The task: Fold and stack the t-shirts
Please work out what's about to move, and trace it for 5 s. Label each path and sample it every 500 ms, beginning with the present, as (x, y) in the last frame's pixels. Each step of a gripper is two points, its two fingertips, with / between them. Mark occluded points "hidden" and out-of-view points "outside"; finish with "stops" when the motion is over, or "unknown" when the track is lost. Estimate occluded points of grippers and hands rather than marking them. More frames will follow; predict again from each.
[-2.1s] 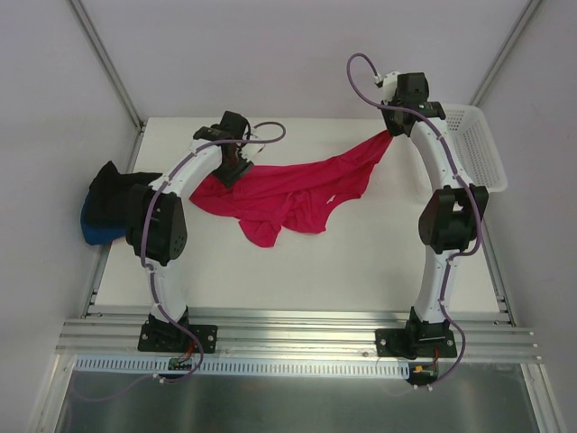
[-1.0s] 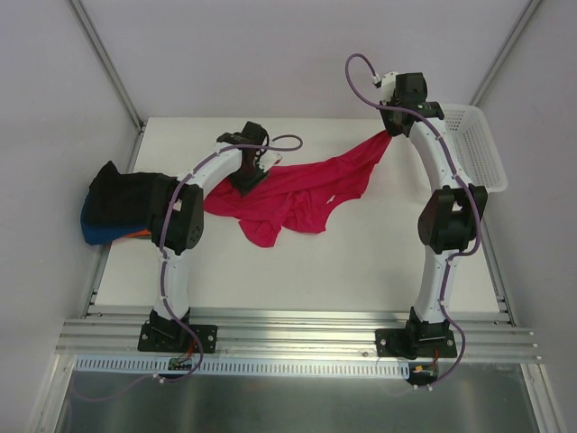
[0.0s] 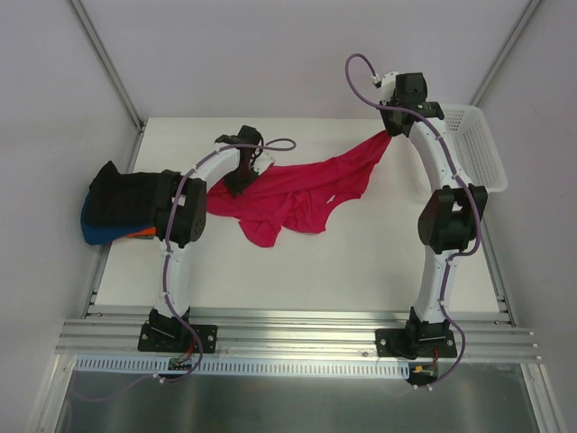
red t-shirt: (291, 189) (296, 177) (321, 145) (320, 176) (319, 207) (306, 220) (301, 205) (309, 177) (309, 181) (304, 200) (289, 197)
robot's left gripper: (233, 195)/(234, 196) (217, 130)/(218, 131) (180, 104)/(181, 105) (137, 120)/(138, 121) (171, 114)/(172, 115) (208, 156)/(208, 157) (204, 136)/(205, 137) (171, 112)/(172, 113) (151, 122)/(152, 123) (181, 124)/(182, 125) (201, 133)/(201, 133)
robot's right gripper: (392, 129)/(392, 129) (402, 103)/(402, 103) (467, 70)/(467, 70) (520, 123)/(520, 123) (514, 87)/(514, 87) (414, 121)/(414, 121) (397, 118)/(397, 118) (455, 90)/(455, 90) (525, 137)/(525, 137) (464, 96)/(464, 96) (378, 136)/(378, 136)

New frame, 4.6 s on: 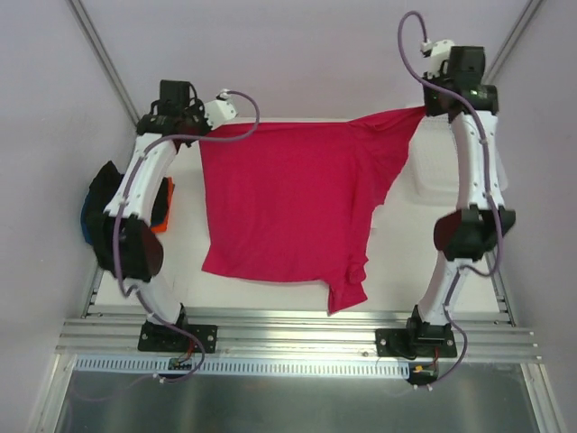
red t-shirt: (302, 205) (284, 194) (310, 187) (335, 198) (328, 205) (307, 216) (307, 214) (303, 205) (298, 198) (298, 201) (298, 204)
robot's left gripper: (193, 128)/(194, 129) (197, 127)/(198, 128) (181, 126)/(182, 127) (182, 97)/(183, 98) (217, 122)/(218, 123) (213, 159)/(214, 159) (212, 151)/(213, 152) (203, 131)/(203, 132) (206, 123)/(207, 123) (205, 134)/(206, 135) (199, 137)/(200, 138)
robot's right gripper: (431, 105)/(431, 105) (376, 126)/(376, 126) (442, 111)/(442, 111) (510, 105)/(510, 105) (412, 90)/(412, 90) (360, 130)/(360, 130) (375, 126)/(375, 126) (390, 120)/(390, 120) (393, 111)/(393, 111) (383, 128)/(383, 128) (388, 131)/(388, 131)

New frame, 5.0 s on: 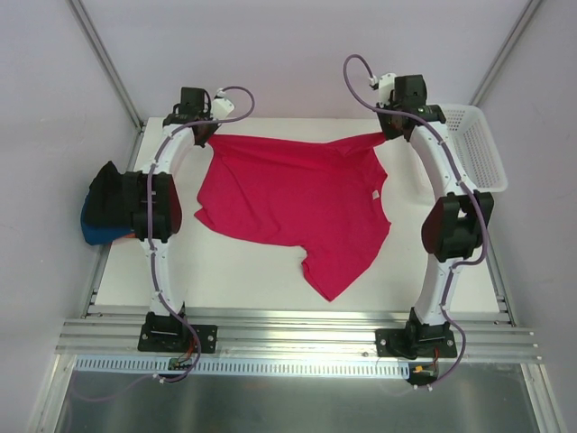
robot's left gripper: (199, 137)/(200, 138) (198, 157)/(199, 157) (197, 162)/(198, 163) (197, 171)/(198, 171) (197, 161)/(198, 161) (205, 141)/(206, 142) (208, 123)/(209, 124) (194, 110)/(219, 124) (187, 150)/(217, 161) (210, 221)/(231, 224) (211, 228)/(231, 227)
robot's right gripper: (387, 132)/(387, 132) (380, 164)/(380, 164) (381, 174)/(381, 174) (380, 181)/(380, 181) (378, 168)/(378, 168) (372, 137)/(372, 137) (375, 108)/(375, 108) (370, 109)/(391, 101) (350, 136)/(376, 129) (334, 219)/(355, 225) (335, 201)/(355, 210)

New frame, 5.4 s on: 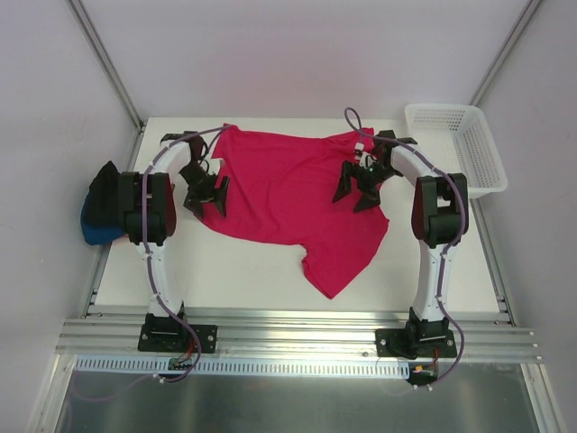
robot's left gripper: (205, 218)/(225, 217) (203, 235)/(223, 233) (195, 254)/(217, 253) (194, 196)/(217, 198) (192, 152)/(214, 159) (197, 131)/(218, 140) (209, 142)/(229, 148) (207, 128)/(227, 135) (211, 118)/(232, 126) (219, 115)/(241, 124) (224, 116)/(246, 125)
robot's right gripper: (334, 202)/(354, 211) (335, 201)/(355, 209) (341, 210)/(362, 217) (355, 179)/(376, 183) (372, 139)/(395, 138) (369, 118)/(390, 121) (346, 155)/(365, 163) (346, 124)/(363, 130) (334, 134)/(351, 140) (351, 124)/(368, 130) (358, 135)/(374, 142)

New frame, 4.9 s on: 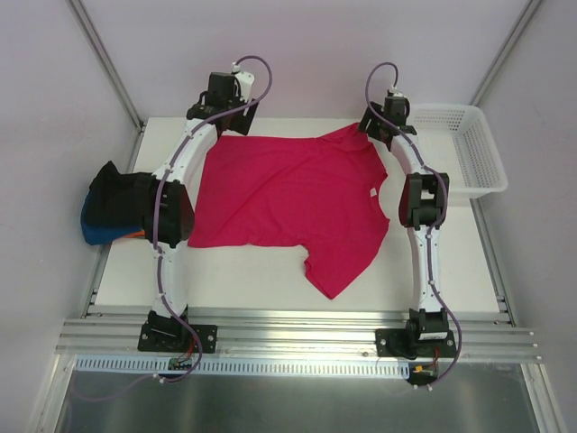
red t-shirt: (295, 204) (295, 204) (295, 204) (295, 204) (295, 204) (294, 205) (295, 208) (299, 217) stops
robot's left gripper: (223, 116)/(245, 125) (229, 148)/(248, 157) (219, 181)/(239, 188) (209, 223)/(229, 228) (210, 233)/(230, 236) (208, 239)/(227, 239) (205, 244)/(223, 243) (205, 262)/(222, 260) (206, 244)/(224, 242) (207, 251)/(227, 247) (206, 265)/(226, 259)
robot's right gripper: (359, 128)/(375, 134) (370, 133)/(391, 139) (354, 173)/(370, 180) (345, 231)/(362, 239) (336, 230)/(355, 235) (347, 234)/(367, 238) (350, 248)/(371, 254) (355, 256)/(377, 262) (359, 254)/(381, 260) (359, 249)/(381, 254) (358, 244)/(380, 249)

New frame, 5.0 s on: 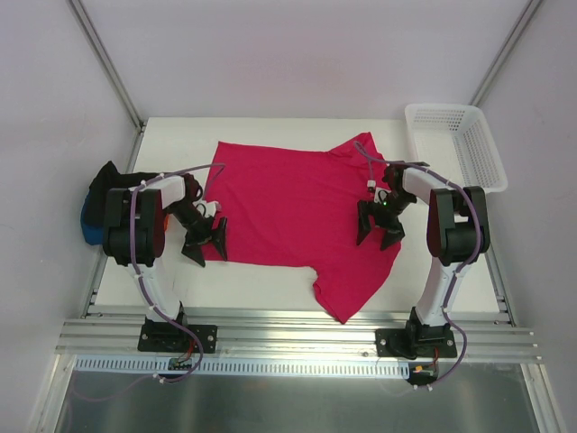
robot's left gripper: (206, 265)/(226, 259) (208, 243)/(228, 239) (206, 245)/(226, 238) (204, 260)/(224, 253) (195, 179)/(216, 179) (193, 166)/(212, 168) (194, 144)/(213, 146) (215, 155)/(234, 161) (203, 155)/(224, 160) stops
robot's right gripper: (358, 244)/(380, 249) (358, 239)/(381, 243) (358, 237)/(381, 241) (359, 240)/(381, 244) (362, 156)/(383, 154) (363, 146)/(384, 140) (359, 114)/(380, 110) (323, 124)/(336, 126) (327, 155)/(337, 158) (328, 156)/(337, 158) (332, 150)/(342, 151)

